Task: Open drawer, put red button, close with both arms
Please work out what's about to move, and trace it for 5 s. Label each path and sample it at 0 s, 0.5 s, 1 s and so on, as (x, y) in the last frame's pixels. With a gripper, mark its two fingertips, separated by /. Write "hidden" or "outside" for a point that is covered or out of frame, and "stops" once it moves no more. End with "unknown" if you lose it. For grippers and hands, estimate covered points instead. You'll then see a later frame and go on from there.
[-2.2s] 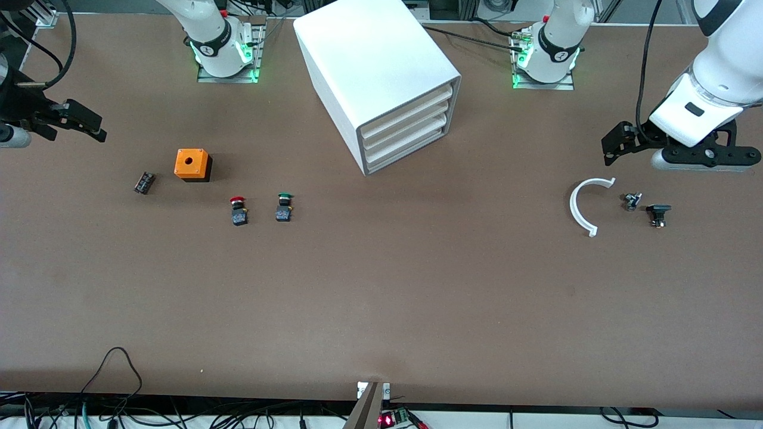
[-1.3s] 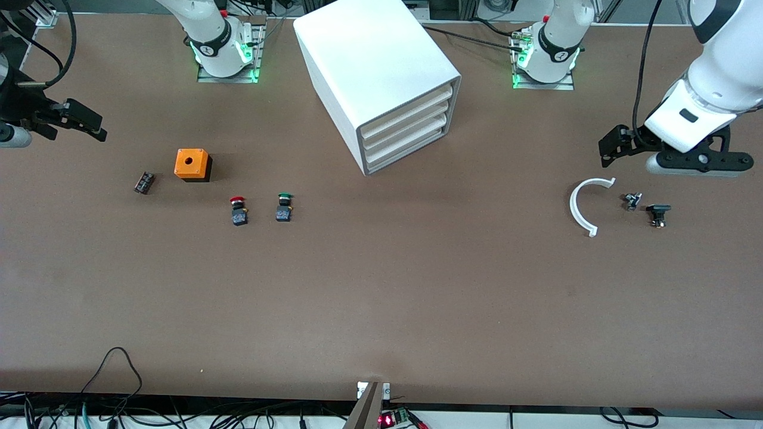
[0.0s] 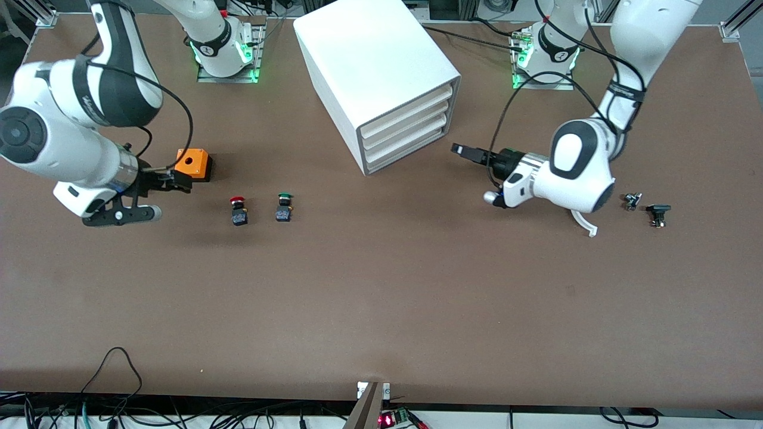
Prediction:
red push button: (238, 211) (238, 211) (238, 211) (238, 211) (238, 211) (238, 211) (250, 210) (284, 208) (319, 205) (366, 191) (418, 161)
white drawer: (390, 99) (390, 99) (390, 99) (402, 118) (419, 146) (423, 153) stops
robot's left gripper: (452, 147)/(470, 152) (423, 120)/(438, 127) (417, 112)/(430, 118) (422, 122)/(426, 124) (453, 171)/(458, 173) (499, 203)/(514, 206) (592, 201)/(615, 209) (658, 169)/(703, 174) (646, 174)/(692, 172) stops
robot's right gripper: (147, 194)/(186, 190) (193, 213)/(227, 207) (220, 215)/(251, 208) (225, 211)/(255, 203) (228, 209)/(256, 200) (234, 207)/(251, 203) (237, 209)/(248, 206) (240, 226)/(252, 223) (265, 230)/(278, 223) (361, 194)/(368, 182) (411, 172)/(411, 159)

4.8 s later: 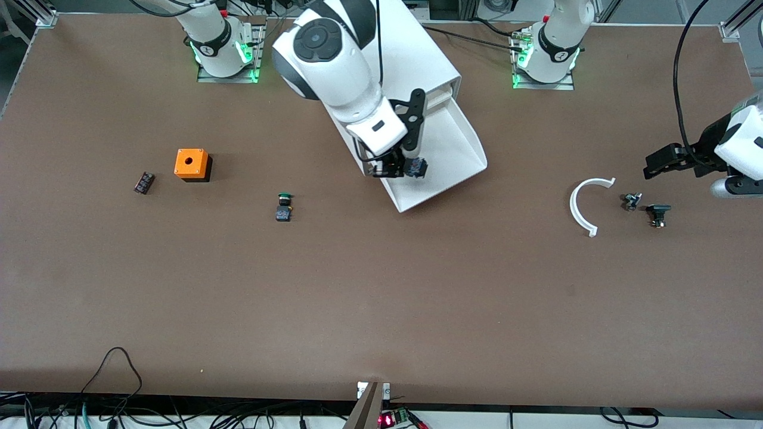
red push button: (411, 168) (431, 147) (421, 149) (420, 143) (418, 144) (418, 144) (414, 137) hidden hidden hidden hidden
white drawer: (423, 153) (423, 153) (423, 153) (423, 153) (423, 153) (423, 152) (414, 138) (390, 99) stops
robot's left gripper: (646, 175)/(693, 173) (647, 175)/(693, 173) (646, 176)/(692, 174) (633, 188)/(676, 187) (554, 222)/(590, 218) (471, 221)/(500, 211) (431, 182)/(462, 178) (412, 142)/(444, 143) (426, 154)/(458, 153) (537, 202)/(573, 197) (648, 141)/(695, 143)
robot's right gripper: (399, 177)/(402, 164) (421, 159)/(418, 147) (414, 160)/(410, 149) (417, 154)/(410, 137) (412, 175)/(412, 141) (312, 221)/(343, 193) (221, 227)/(265, 227) (108, 210)/(154, 221) (43, 195)/(90, 204) (47, 184)/(93, 189) (50, 179)/(95, 184)

